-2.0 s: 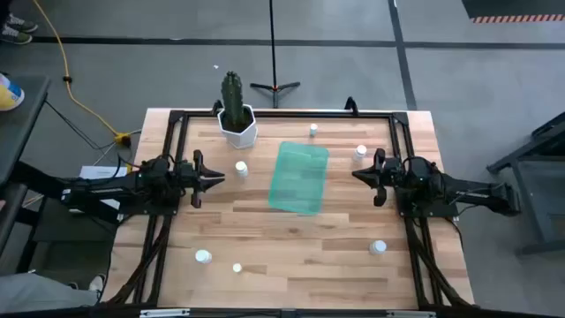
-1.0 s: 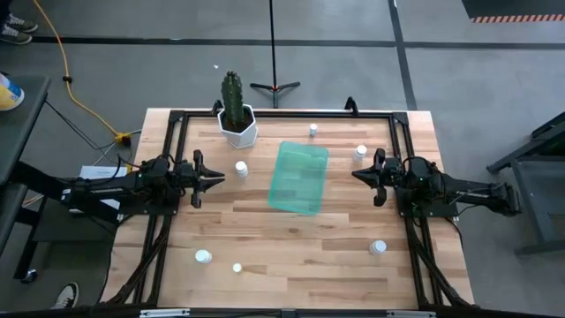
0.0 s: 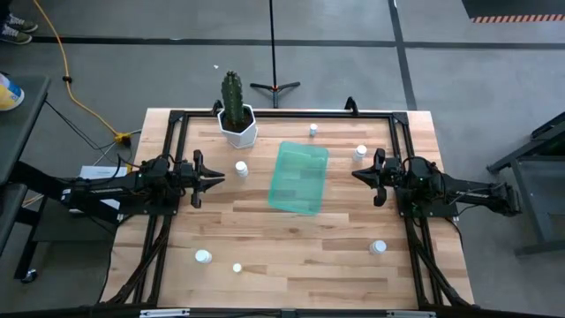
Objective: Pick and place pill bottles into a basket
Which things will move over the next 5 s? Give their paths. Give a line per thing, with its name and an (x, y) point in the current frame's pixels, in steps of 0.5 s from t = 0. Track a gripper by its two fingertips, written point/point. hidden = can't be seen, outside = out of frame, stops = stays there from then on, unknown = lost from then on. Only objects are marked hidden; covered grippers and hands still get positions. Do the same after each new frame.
robot's right gripper: (352, 173)/(352, 173) (352, 173)/(352, 173) (352, 173)/(352, 173) (352, 173)/(352, 173) (355, 166)/(355, 166) (359, 151)/(359, 148) (360, 133)/(366, 131) (358, 134)/(368, 132) (357, 139)/(370, 137) (356, 145)/(369, 143) (351, 152)/(363, 149)

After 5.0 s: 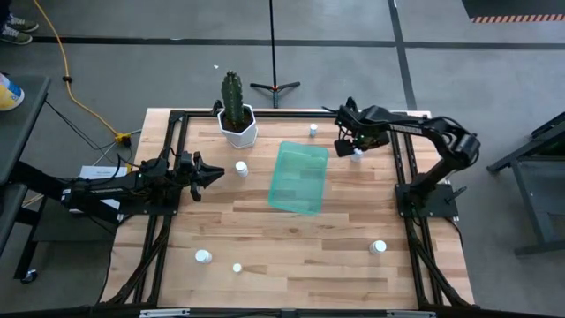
white pill bottle: (358, 154) (358, 154) (358, 154) (359, 154) (359, 156) (348, 150) (331, 152) (317, 161) stops
robot's right gripper: (351, 152)/(363, 149) (350, 153)/(362, 150) (351, 152)/(363, 149) (353, 152)/(362, 149) (355, 153)/(363, 151) (343, 147)/(351, 144) (313, 144)/(320, 141) (308, 159)/(315, 155) (306, 163)/(315, 157) (297, 144)/(307, 137) (303, 124)/(314, 119)

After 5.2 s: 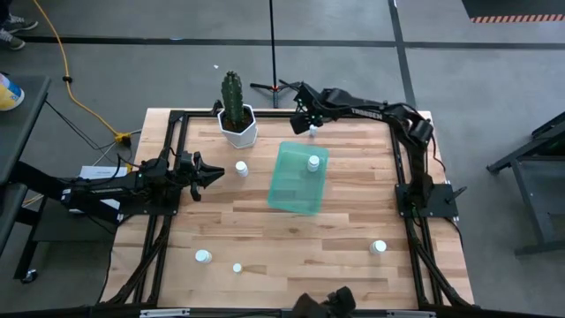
robot's right gripper: (303, 126)/(315, 122) (305, 134)/(317, 129) (307, 132)/(318, 128) (306, 133)/(317, 129) (307, 132)/(316, 129) (308, 131)/(314, 128) (309, 131)/(313, 129) (309, 132)/(313, 130) (300, 129)/(305, 126) (288, 147)/(293, 143) (287, 153)/(292, 149)

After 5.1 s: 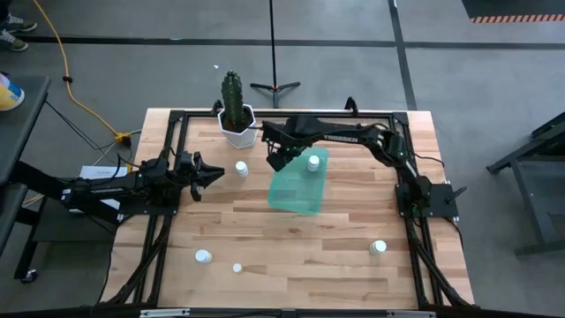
robot's right gripper: (287, 155)/(291, 152) (284, 156)/(289, 152) (283, 154)/(288, 151) (284, 156)/(289, 153) (283, 157)/(287, 154) (283, 158)/(288, 155) (283, 159)/(288, 156) (280, 161)/(292, 153) (280, 154)/(292, 144) (294, 159)/(305, 147) (340, 196)/(344, 186)

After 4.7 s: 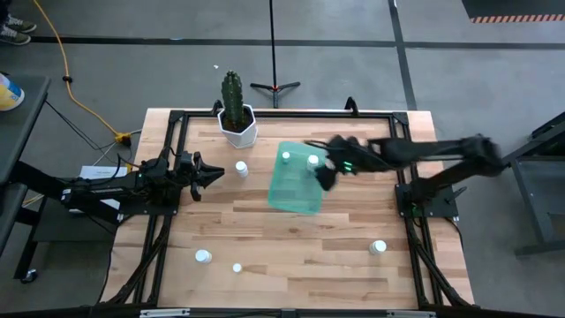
white pill bottle: (377, 247) (377, 247) (377, 247) hidden hidden hidden hidden hidden (310, 187) hidden hidden
robot's right gripper: (314, 170)/(324, 159) (352, 215)/(355, 208) (365, 234)/(377, 230) (372, 248)/(386, 241) (373, 251)/(387, 243) (371, 253)/(383, 246) (372, 252)/(380, 247) (333, 237)/(340, 234) (308, 192)/(314, 188) (299, 176)/(305, 169) (307, 186)/(312, 178)

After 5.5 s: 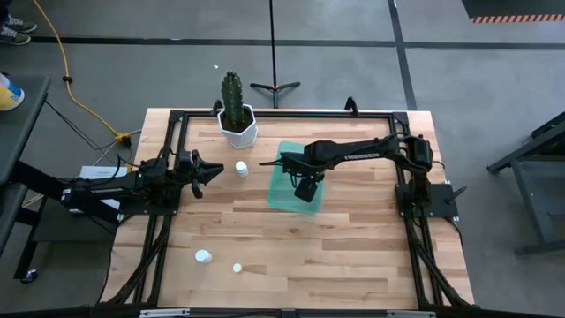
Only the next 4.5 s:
robot's left gripper: (223, 165)/(223, 169) (223, 165)/(223, 169) (223, 165)/(223, 169) (223, 165)/(223, 169) (223, 165)/(223, 169) (223, 167)/(223, 171) (225, 155)/(225, 166) (245, 161)/(248, 168) (233, 154)/(244, 159) (234, 157)/(247, 162)
robot's right gripper: (308, 185)/(313, 176) (308, 188)/(313, 178) (281, 176)/(284, 164) (328, 194)/(327, 186) (366, 185)/(365, 182) (362, 183)/(362, 183) (361, 183)/(361, 182) (361, 181)/(360, 181) stops

